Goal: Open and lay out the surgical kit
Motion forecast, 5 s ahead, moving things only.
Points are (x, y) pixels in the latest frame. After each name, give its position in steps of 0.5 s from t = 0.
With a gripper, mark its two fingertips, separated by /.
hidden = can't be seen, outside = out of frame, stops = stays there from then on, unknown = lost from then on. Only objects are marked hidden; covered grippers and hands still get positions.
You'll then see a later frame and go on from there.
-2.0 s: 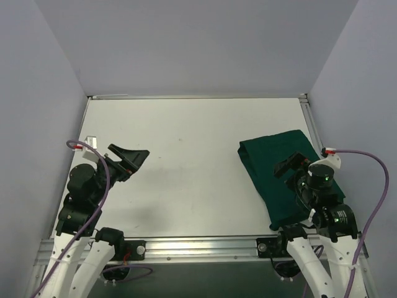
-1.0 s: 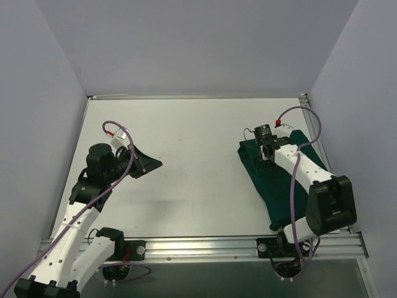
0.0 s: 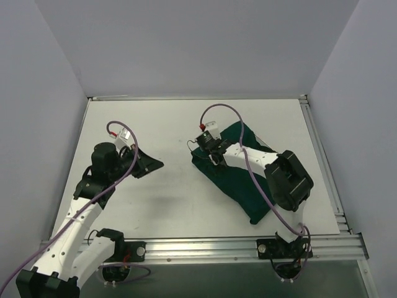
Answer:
dark green surgical drape: (245, 169) (244, 169) (244, 169) (224, 160) (212, 154) (209, 152) (209, 151) (206, 145) (203, 139) stops
wire mesh instrument tray: (246, 166) (244, 166) (244, 166) (225, 157) (213, 151) (210, 149) (209, 148) (206, 142) (202, 136) stops
left gripper: (163, 163)/(163, 166) (182, 131)/(180, 134) (201, 136)/(199, 138) (184, 140)/(182, 141) (171, 142)/(169, 143) (166, 142)/(163, 143) (166, 156)/(163, 157) (164, 150)/(162, 151) (158, 143)/(152, 145) (164, 142)/(153, 145) (186, 142)/(174, 142)
right gripper: (215, 166)/(219, 168) (282, 162)/(285, 164) (291, 178)/(294, 180) (271, 157)/(273, 159) (260, 144)/(262, 146) (262, 145)/(264, 147) (256, 160)/(258, 162) (248, 152)/(250, 155) (247, 142)/(254, 146) (246, 142)/(256, 147) (240, 155)/(247, 161)

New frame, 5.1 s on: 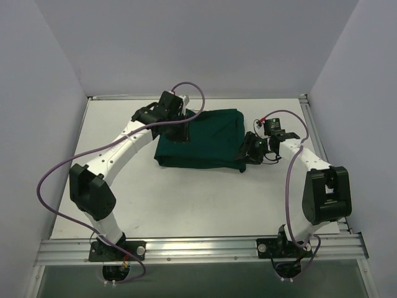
dark green surgical drape: (202, 138) (202, 138) (202, 138) (202, 138) (178, 134) (168, 137) stops
left gripper: (189, 142)/(176, 142) (207, 144)/(195, 146) (237, 144)/(226, 153) (244, 143)/(241, 146) (146, 125)/(144, 127) (109, 127)/(105, 129) (119, 140)/(106, 145) (124, 146)/(103, 154) (125, 147)/(101, 158) (124, 149)/(99, 160) (123, 151)/(97, 162)
right gripper: (239, 156)/(246, 163) (238, 156)/(245, 161) (242, 143)/(246, 150) (241, 139)/(247, 148) (229, 134)/(239, 141) (198, 138)/(213, 140) (173, 145)/(186, 150) (160, 146)/(170, 156) (153, 145)/(163, 156) (155, 144)/(163, 154) (157, 144)/(163, 153)

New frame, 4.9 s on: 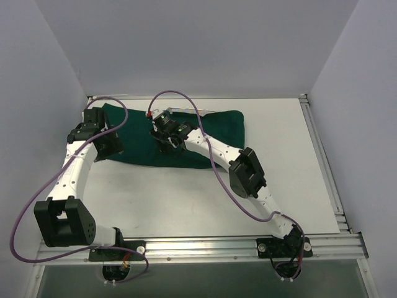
right gripper: (157, 144)/(163, 153) (158, 145)/(164, 153) (158, 146)/(164, 153) (168, 141)/(173, 146) (182, 130)/(186, 133) (164, 135)/(170, 144) (150, 141)/(159, 153) (149, 144)/(159, 156) (148, 147)/(159, 157) stops

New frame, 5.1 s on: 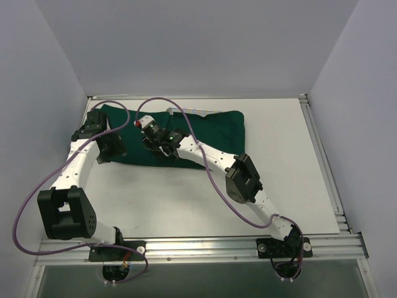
dark green surgical drape: (168, 139) (168, 139) (168, 139) (182, 141) (207, 144) (208, 143) (208, 140) stops
left gripper: (127, 154)/(100, 164) (127, 154)/(100, 164) (127, 154)/(100, 164) (128, 158)/(105, 167) (128, 161)/(110, 168) (125, 160)/(120, 162) (124, 153)/(119, 155) (125, 156)/(120, 157) (126, 151)/(121, 153) (125, 148)/(121, 149) (125, 143)/(120, 145)
right gripper: (151, 148)/(158, 156) (156, 151)/(160, 154) (160, 150)/(164, 153) (210, 126)/(216, 131) (251, 126)/(261, 134) (256, 131)/(261, 135) (244, 127)/(249, 130) (253, 109)/(259, 114) (251, 105)/(257, 111) (246, 108)/(251, 113) (251, 107)/(256, 113)

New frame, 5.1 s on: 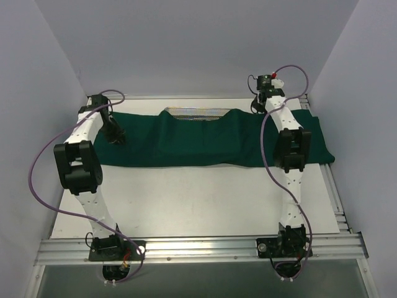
left gripper: (125, 142)/(120, 143) (127, 138)/(123, 140) (129, 139)/(125, 141) (130, 141)/(126, 143) (131, 142)/(126, 144) (130, 143)/(126, 145) (131, 143)/(126, 146) (139, 132)/(131, 139) (149, 118)/(139, 128) (158, 115)/(150, 127) (160, 116)/(153, 127)
right gripper: (252, 107)/(257, 112) (246, 106)/(256, 114) (239, 107)/(251, 118) (237, 108)/(249, 120) (239, 110)/(248, 118) (243, 110)/(247, 114) (246, 108)/(249, 111) (245, 128)/(249, 131) (243, 146)/(247, 148) stops

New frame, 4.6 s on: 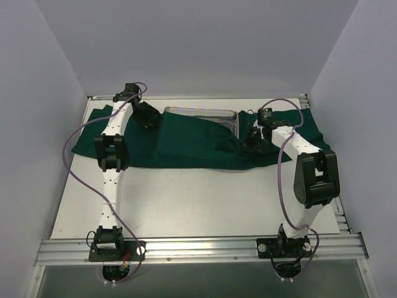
left gripper: (161, 117)/(153, 129) (157, 115)/(150, 126) (142, 110)/(133, 117) (112, 101)/(103, 109) (109, 102)/(99, 110) (110, 106)/(101, 112) (106, 109)/(100, 114) (102, 111)/(98, 115) (101, 112)/(98, 115) (98, 109)/(95, 112) (98, 119)/(95, 122)
right gripper: (243, 148)/(246, 150) (243, 148)/(247, 150) (246, 147)/(249, 149) (246, 147)/(250, 149) (246, 147)/(250, 149) (246, 149)/(250, 151) (246, 150)/(250, 152) (246, 150)/(250, 152) (246, 150)/(250, 152) (246, 148)/(252, 151) (249, 144)/(258, 149)

